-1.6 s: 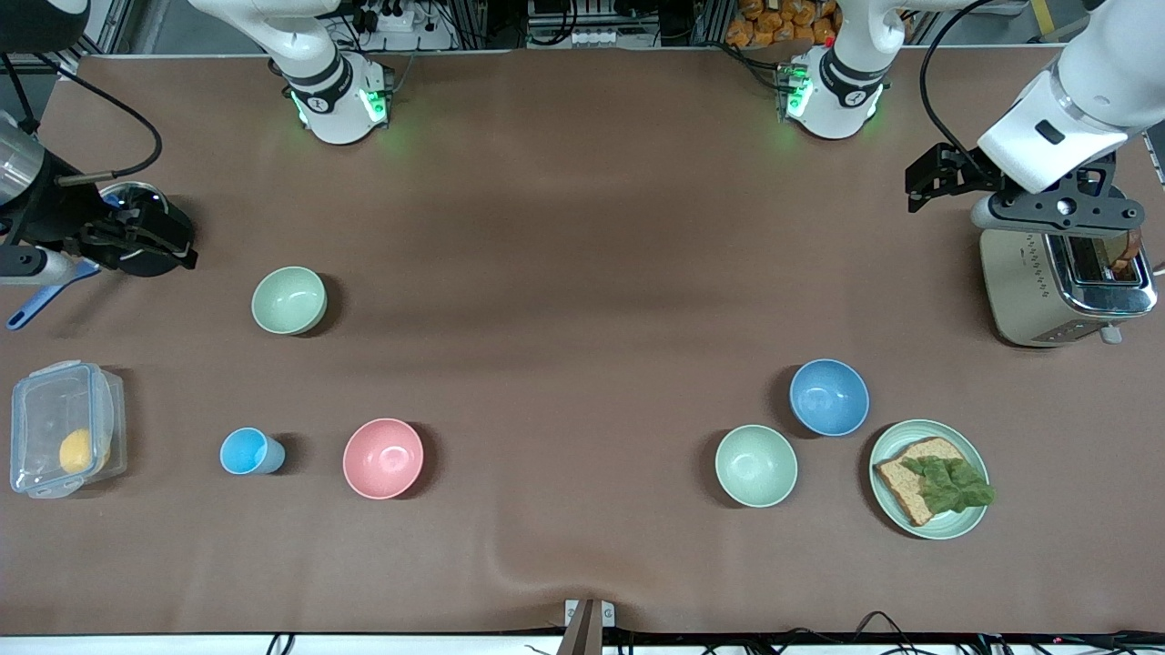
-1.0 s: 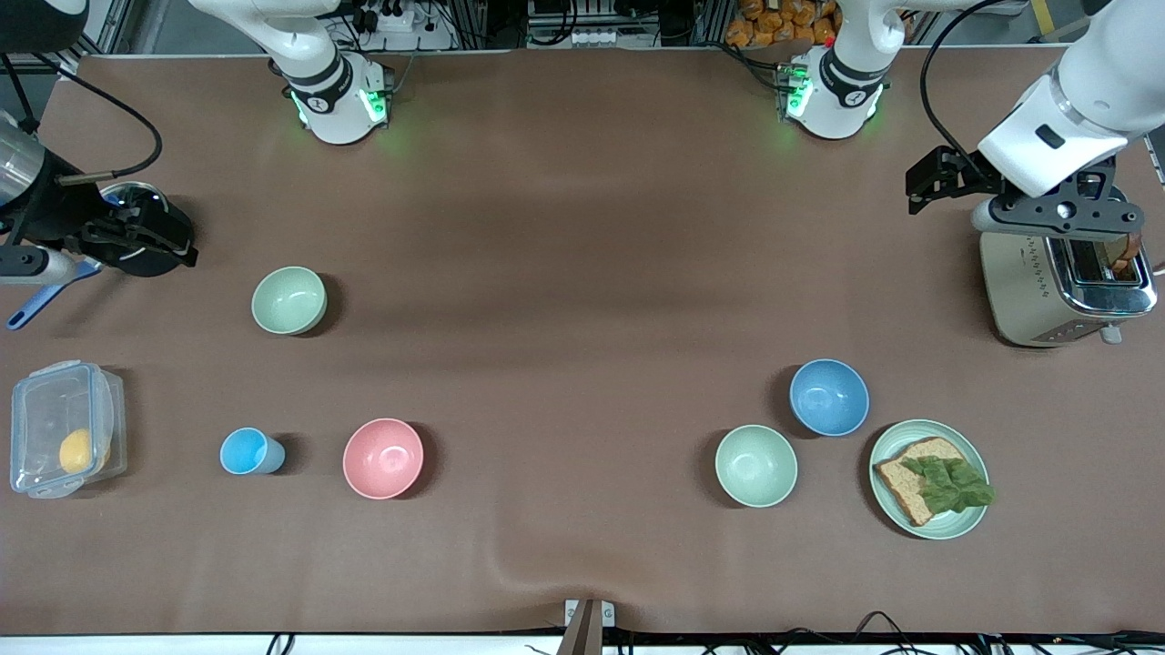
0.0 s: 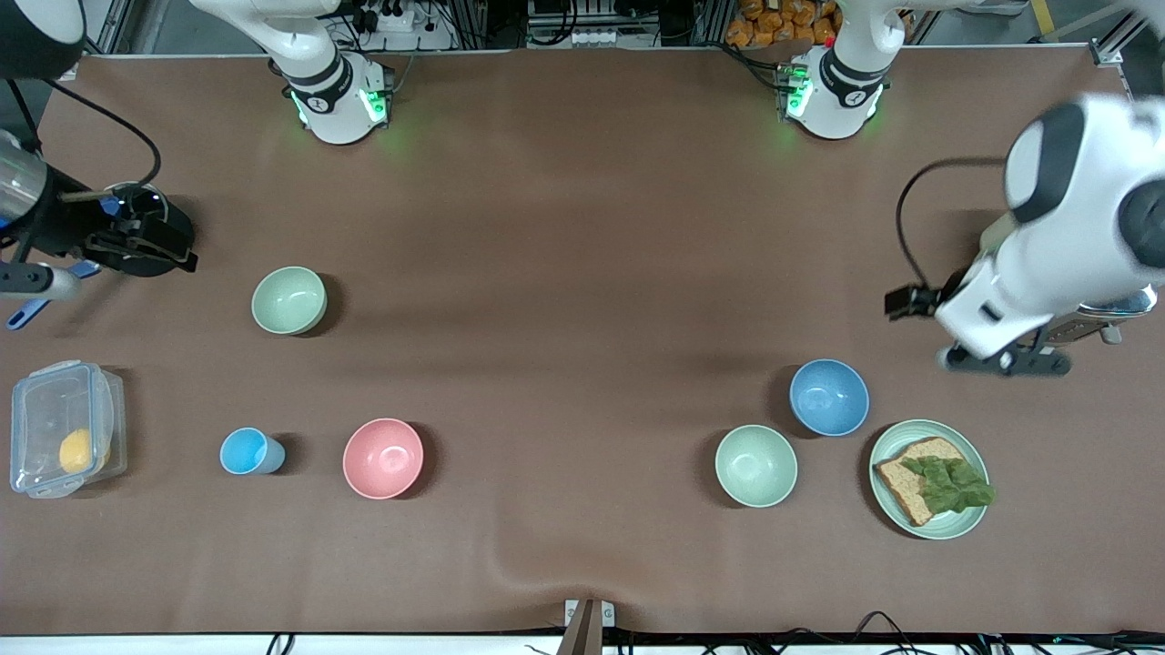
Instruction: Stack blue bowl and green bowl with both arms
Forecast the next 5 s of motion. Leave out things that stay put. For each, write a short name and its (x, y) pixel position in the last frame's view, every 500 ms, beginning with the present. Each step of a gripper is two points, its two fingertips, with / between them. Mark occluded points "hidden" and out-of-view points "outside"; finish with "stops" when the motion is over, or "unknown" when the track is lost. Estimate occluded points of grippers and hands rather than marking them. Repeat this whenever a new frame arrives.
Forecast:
green bowl: (289, 300) (289, 300) (289, 300) (289, 300) (289, 300) (302, 298) (321, 295) (385, 287) (496, 275) (559, 274) (576, 278)
blue bowl: (828, 397) (828, 397) (828, 397) (828, 397) (827, 401) (841, 398) (863, 388) (878, 380) (881, 377) (876, 376) (866, 374)
robot's left gripper: (893, 314)/(960, 318) (879, 372)/(937, 373) (845, 396)/(897, 397) (838, 404)/(883, 405) (853, 406)/(862, 406) (865, 410)/(868, 410) (898, 393)/(901, 392) (919, 375)/(922, 375) stops
robot's right gripper: (123, 264)/(192, 265) (169, 297)/(231, 299) (199, 308)/(253, 312) (203, 309)/(252, 309) (213, 314)/(258, 312) (245, 309)/(263, 308) (266, 302)/(268, 302) (341, 283)/(342, 283) (463, 267)/(465, 267) (538, 262)/(540, 263) (556, 266)/(557, 267)

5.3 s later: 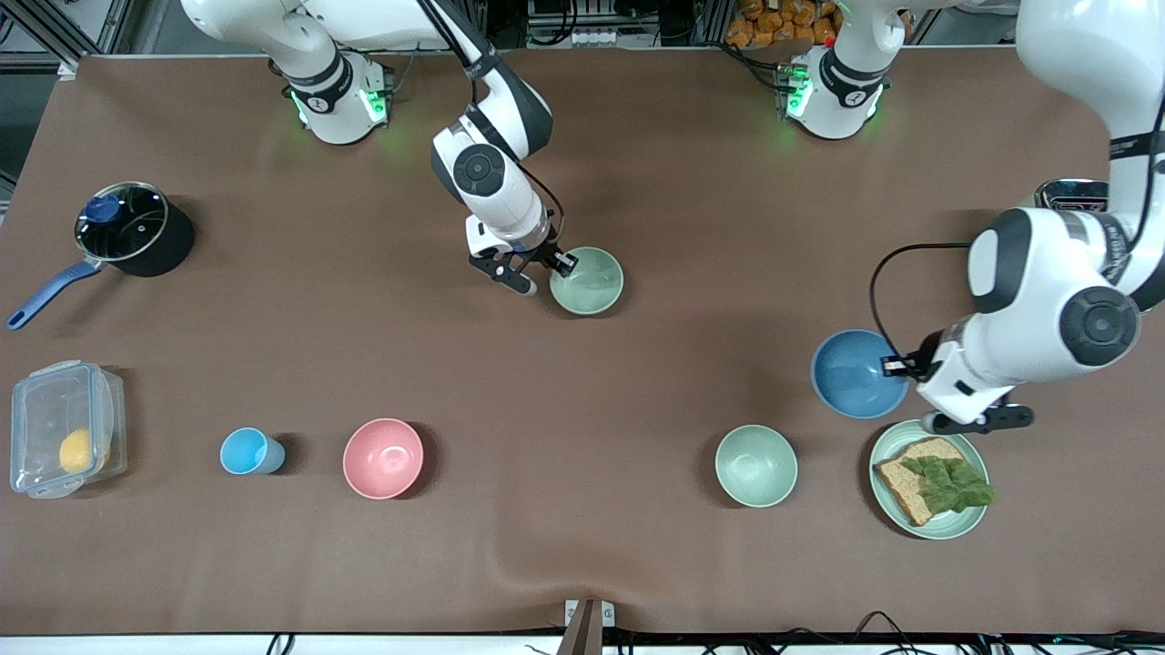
blue bowl: (859, 373) (761, 336) (672, 304) (617, 287) (598, 280) (594, 279) stops
robot's left gripper: (894, 371)/(897, 371) (789, 340)/(792, 340) (699, 298)/(702, 298) (643, 280)/(646, 280) (629, 273)/(632, 273) (624, 270)/(627, 269) (614, 270)/(620, 269) (603, 301)/(642, 288) (716, 345)/(770, 324) (842, 332)/(906, 318) (858, 267)/(926, 256)
robot's right gripper: (549, 265)/(563, 273) (515, 247)/(547, 282) (506, 269)/(521, 314) (531, 276)/(536, 320) (538, 274)/(544, 317) (537, 275)/(543, 317) (536, 276)/(543, 318) (535, 273)/(543, 315) (459, 258)/(480, 300) (337, 251)/(372, 287) (235, 256)/(287, 278)

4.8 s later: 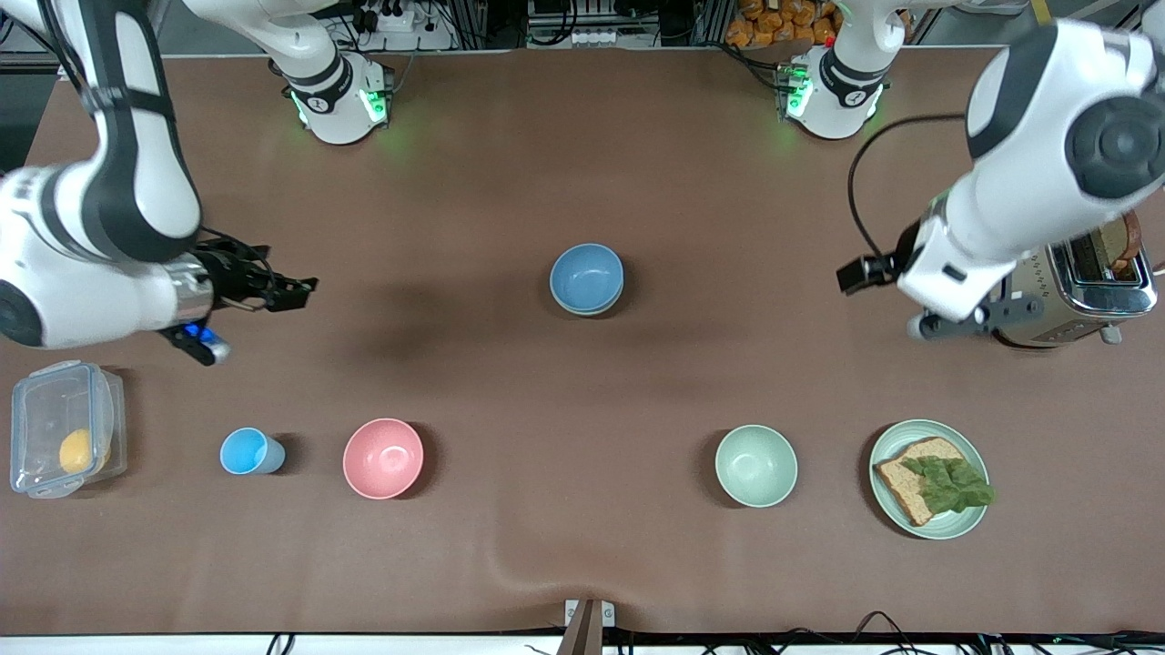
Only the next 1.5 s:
robot's left gripper: (848, 289)/(914, 276) (918, 260)/(990, 257) (937, 241)/(1014, 242) (935, 232)/(1012, 234)
robot's right gripper: (270, 252)/(314, 282) (194, 266)/(251, 280) (151, 275)/(212, 287) (107, 271)/(172, 280)

